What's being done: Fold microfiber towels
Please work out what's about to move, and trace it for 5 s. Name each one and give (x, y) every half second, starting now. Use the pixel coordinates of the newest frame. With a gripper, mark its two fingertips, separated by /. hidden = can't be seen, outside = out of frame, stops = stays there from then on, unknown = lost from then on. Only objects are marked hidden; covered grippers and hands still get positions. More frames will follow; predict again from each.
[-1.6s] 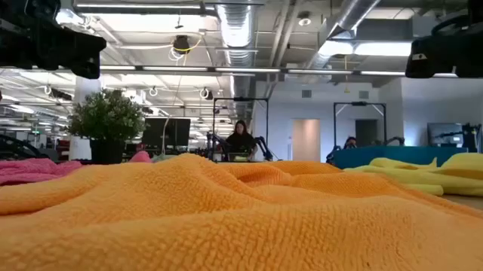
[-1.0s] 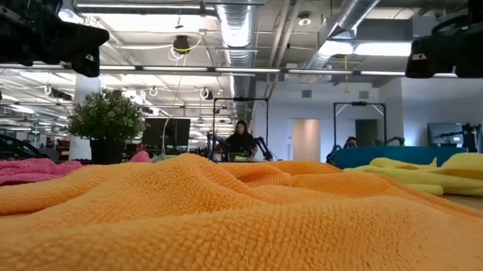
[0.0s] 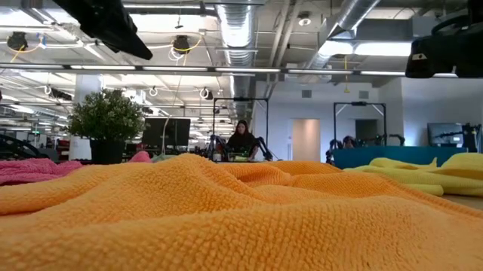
light green microfiber towel: (198, 164) (198, 164) (198, 164) (198, 164) (196, 162) (194, 160) (198, 148) (206, 129) (206, 123) (205, 121) (203, 118)
robot's left gripper: (153, 57)/(153, 57) (167, 73)/(167, 73) (162, 127)/(156, 129) (165, 156)/(161, 160) (161, 162)/(156, 165) (162, 159)/(162, 159) (194, 97)/(194, 97) (208, 43)/(208, 43) (201, 39)/(201, 39) (198, 32)/(198, 32) (198, 29)/(198, 29)
robot's right gripper: (426, 45)/(419, 46) (426, 36)/(418, 40) (426, 34)/(418, 38) (426, 34)/(418, 38) (426, 34)/(418, 38) (424, 35)/(417, 39) (399, 49)/(395, 52) (379, 52)/(379, 52) (327, 48)/(325, 51) (256, 49)/(252, 54) (221, 72)/(219, 73)

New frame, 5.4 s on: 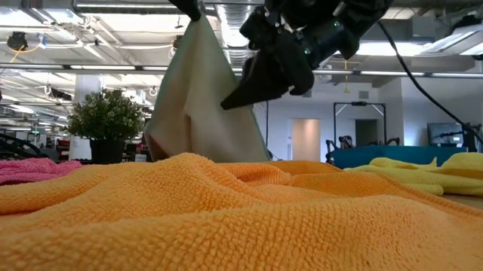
light green microfiber towel: (202, 114) (199, 101) (204, 91) (211, 88) (207, 91) (208, 92) (210, 92) (217, 91) (229, 89) (241, 86) (242, 93)
robot's left gripper: (198, 18)/(198, 18) outside outside outside outside outside outside outside outside (179, 5)/(179, 5) (187, 22)/(187, 22)
robot's right gripper: (222, 109)/(219, 108) (229, 121)/(226, 119) (235, 128)/(232, 126) (247, 138)/(242, 136) (247, 114)/(241, 114) (255, 112)/(246, 115) (250, 117)/(249, 118) (279, 89)/(279, 89) (301, 38)/(301, 38) (309, 16)/(309, 16) (297, 25)/(298, 25)

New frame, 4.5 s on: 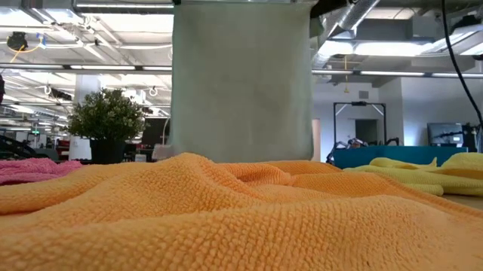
light green microfiber towel: (241, 86) (242, 93) (243, 100) (244, 108) (251, 122) (256, 136) (252, 148) (246, 154) (241, 156) (240, 157) (232, 163)
robot's left gripper: (179, 5)/(179, 5) (187, 22)/(187, 22) (192, 27)/(192, 27) (175, 33)/(175, 33) (148, 61)/(148, 61) (131, 99)/(131, 99) (146, 122)/(146, 122) (157, 126)/(157, 126) (165, 138)/(165, 138) stops
robot's right gripper: (309, 16)/(309, 16) (297, 25)/(298, 25) (305, 37)/(305, 37) (318, 63)/(318, 63) (345, 78)/(344, 78) (368, 105)/(368, 105) (339, 118)/(339, 118) (314, 140)/(314, 140) (309, 141)/(309, 141) (302, 142)/(302, 141) (301, 144)/(303, 142)

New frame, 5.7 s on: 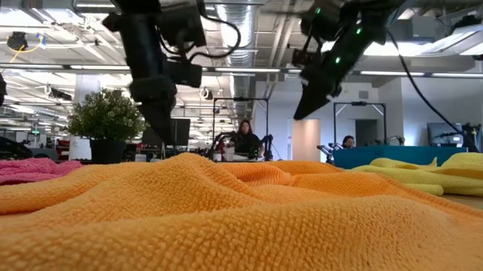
light green microfiber towel: hidden hidden hidden (230, 165) (235, 161) (258, 159) (273, 156) (278, 158) (279, 160) (281, 161) (282, 163)
robot's left gripper: (168, 145)/(166, 146) (158, 156)/(154, 162) (158, 171)/(154, 178) (159, 162)/(159, 162) (205, 143)/(205, 143) (277, 140)/(277, 140) (304, 125)/(304, 125) (308, 132)/(308, 132) (309, 128)/(308, 135) (272, 94)/(270, 92) (221, 33)/(218, 26)
robot's right gripper: (295, 118)/(298, 117) (297, 94)/(297, 95) (295, 92)/(295, 93) (296, 93)/(296, 94) (308, 84)/(308, 86) (331, 78)/(329, 81) (343, 66)/(341, 70) (343, 64)/(340, 68) (343, 65)/(340, 68) (336, 73)/(338, 77) (315, 119)/(322, 123)

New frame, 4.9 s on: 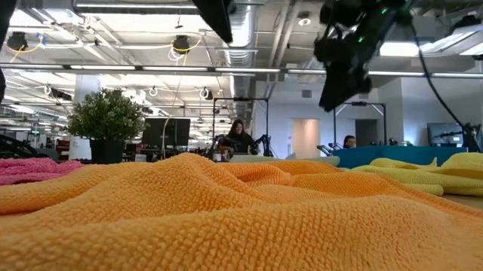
light green microfiber towel: (282, 163) (282, 163) (282, 163) (282, 163) (282, 163) (282, 163) (282, 163) (288, 162) (309, 158) (323, 152) (348, 147)
robot's left gripper: (230, 42)/(226, 35) (194, 14)/(191, 7) (179, 13)/(176, 8) (178, 10)/(174, 5) stops
robot's right gripper: (320, 108)/(325, 113) (297, 142)/(306, 144) (298, 150)/(306, 150) (299, 150)/(310, 151) (296, 154)/(310, 156) (303, 175)/(317, 175) (301, 179)/(311, 178) (302, 174)/(303, 174) (315, 156)/(315, 156) (330, 138)/(331, 138) (366, 127)/(366, 126)

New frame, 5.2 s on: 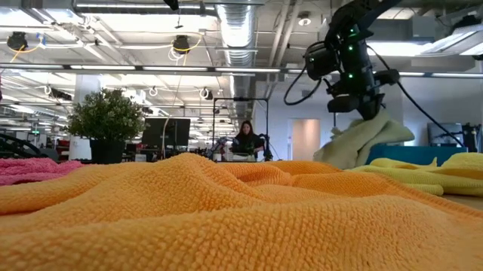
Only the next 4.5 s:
light green microfiber towel: (358, 145) (390, 139) (412, 144) (415, 147) (421, 152) stops
robot's left gripper: (176, 10)/(171, 5) (176, 10)/(171, 6) (176, 10)/(171, 5) (176, 10)/(171, 5) (172, 11)/(168, 7) (146, 33)/(145, 29) (93, 71)/(90, 70) (62, 50)/(54, 45) (58, 47)/(48, 42) (58, 47)/(48, 42)
robot's right gripper: (373, 125)/(374, 125) (403, 131)/(403, 131) (406, 136)/(407, 134) (403, 138)/(406, 134) (397, 140)/(407, 130) (369, 109)/(382, 103) (294, 69)/(295, 80) (225, 119)/(228, 123) (183, 157)/(190, 157) (177, 167)/(185, 166)

